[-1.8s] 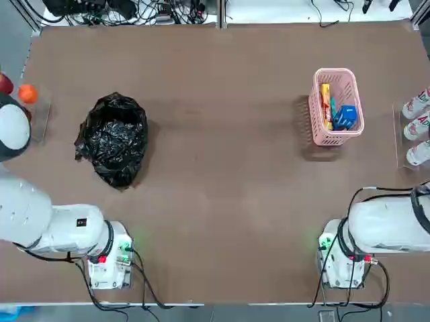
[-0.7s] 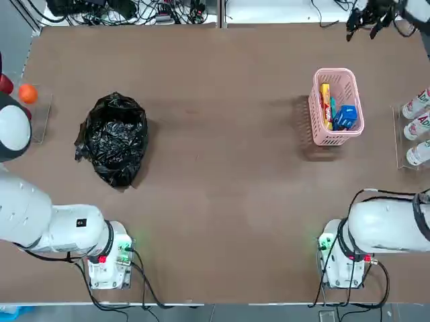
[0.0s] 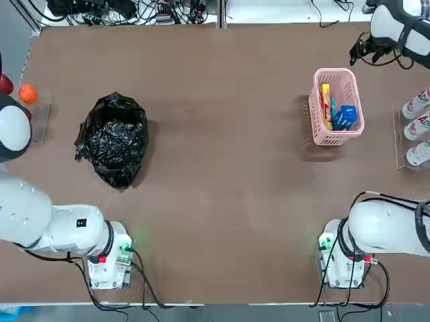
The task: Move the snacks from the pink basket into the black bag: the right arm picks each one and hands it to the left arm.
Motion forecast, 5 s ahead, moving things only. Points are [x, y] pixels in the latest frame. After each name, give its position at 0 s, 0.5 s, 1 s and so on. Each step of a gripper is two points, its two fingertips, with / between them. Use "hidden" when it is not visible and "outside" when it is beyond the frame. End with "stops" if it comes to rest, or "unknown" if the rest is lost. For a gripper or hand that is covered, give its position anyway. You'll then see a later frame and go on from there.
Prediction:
right gripper: [351, 66]/[373, 64] [351, 75]/[372, 72] [353, 95]/[374, 93] [355, 109]/[374, 107] [350, 108]/[369, 107] [345, 107]/[364, 107] [341, 107]/[360, 107] [339, 110]/[358, 110] [338, 112]/[356, 113] stops

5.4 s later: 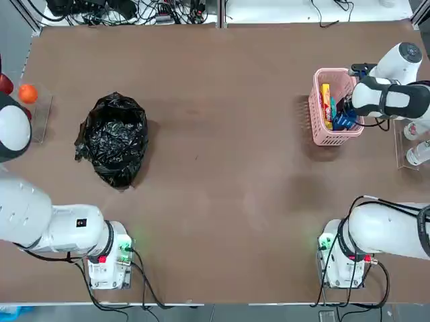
blue cookie box: [345, 119] [345, 119] [345, 119] [346, 120] [349, 117] [356, 101] [359, 85] [345, 73] [313, 64] [273, 54] [233, 44]
left gripper: outside outside outside [48, 14]/[62, 8] [51, 16]/[65, 9] [63, 21]/[75, 13] [78, 29]/[88, 18] [96, 32]/[104, 19] [121, 34]/[127, 19] [150, 43]/[157, 25] [180, 52]/[187, 32]
right gripper: [337, 114]/[355, 115] [339, 114]/[353, 115] [341, 114]/[353, 116] [343, 112]/[357, 114] [348, 103]/[362, 105] [356, 84]/[371, 86] [360, 64]/[376, 67] [350, 50]/[366, 55] [321, 41]/[335, 51] [284, 33]/[295, 48] [246, 25]/[255, 44]

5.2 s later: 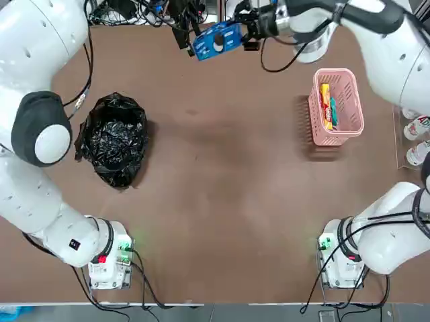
blue cookie box: [217, 40] [208, 44] [207, 39] [206, 39] [202, 40] [201, 40] [197, 40] [183, 44] [151, 61] [123, 86] [105, 107]
left gripper: [192, 56]/[200, 35] [187, 58]/[196, 38] [181, 52]/[189, 32] [183, 48]/[191, 27] [191, 55]/[198, 34] [197, 58]/[201, 41] [193, 57]/[197, 42] [179, 61]/[183, 46] [146, 75]/[151, 61] [118, 97]/[122, 85] [99, 117]/[104, 106]
right gripper: [230, 22]/[239, 42] [221, 26]/[229, 46] [220, 21]/[228, 42] [219, 21]/[227, 42] [216, 22]/[224, 42] [214, 22]/[222, 43] [212, 16]/[220, 44] [213, 10]/[221, 42] [222, 11]/[233, 38] [247, 26]/[262, 41] [278, 46]/[297, 49]

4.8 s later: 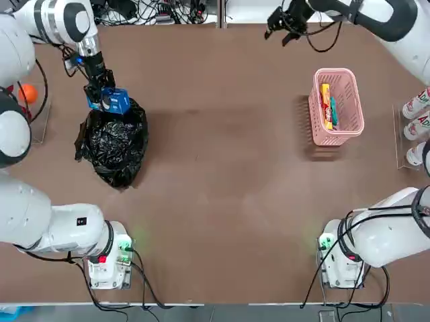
blue cookie box: [108, 101] [102, 115] [108, 123] [115, 134] stops
left gripper: [103, 111]/[107, 99] [95, 124]/[101, 114] [96, 125]/[105, 113] [94, 116]/[109, 99] [87, 81]/[104, 64] [80, 49]/[98, 31] [73, 30]/[91, 15] [69, 20]/[87, 6] stops
right gripper: [265, 38]/[283, 46] [296, 58]/[316, 55] [316, 74]/[337, 72] [325, 85]/[345, 85] [325, 93]/[344, 93] [326, 98]/[342, 98] [324, 101]/[339, 101] [323, 104]/[336, 104] [322, 105]/[335, 105] stops

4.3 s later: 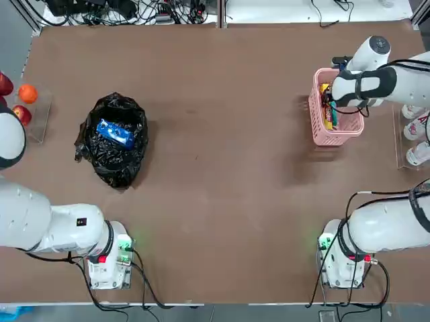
yellow wafer box: [326, 107] [326, 107] [326, 107] [326, 107] [326, 107] [327, 107] [328, 107] [328, 107] [330, 108] [333, 106] [338, 100]
right gripper: [322, 106]/[334, 106] [321, 107]/[333, 107] [321, 108]/[333, 108] [321, 109]/[333, 109] [322, 109]/[333, 109] [322, 110]/[333, 109] [323, 110]/[333, 109] [323, 110]/[333, 109] [325, 110]/[335, 109] [330, 106]/[338, 103] [335, 97]/[343, 93]

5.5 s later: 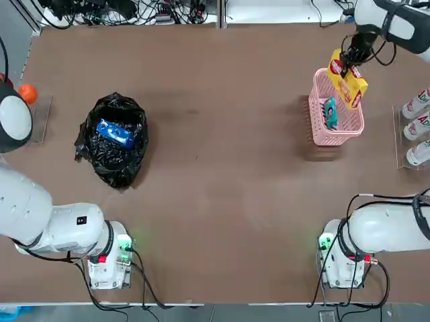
yellow wafer box: [347, 79] [320, 54] [272, 44] [225, 34] [196, 43] [179, 52] [173, 56] [169, 57] [169, 56] [162, 52] [154, 47]
left gripper: [71, 26]/[89, 11] [73, 26]/[91, 11] [95, 29]/[107, 13] [117, 32]/[123, 14] [133, 29]/[139, 11] [150, 33]/[156, 15] [150, 38]/[158, 21] [154, 43]/[161, 26] [157, 46]/[162, 32] [150, 42]/[155, 30] [143, 39]/[148, 27]
right gripper: [343, 77]/[351, 72] [316, 53]/[324, 48] [268, 46]/[276, 39] [221, 38]/[227, 31] [191, 48]/[197, 40] [173, 59]/[180, 50] [167, 64]/[174, 55] [164, 64]/[171, 55] [162, 64]/[170, 54] [157, 66]/[175, 54] [153, 68]/[179, 54]

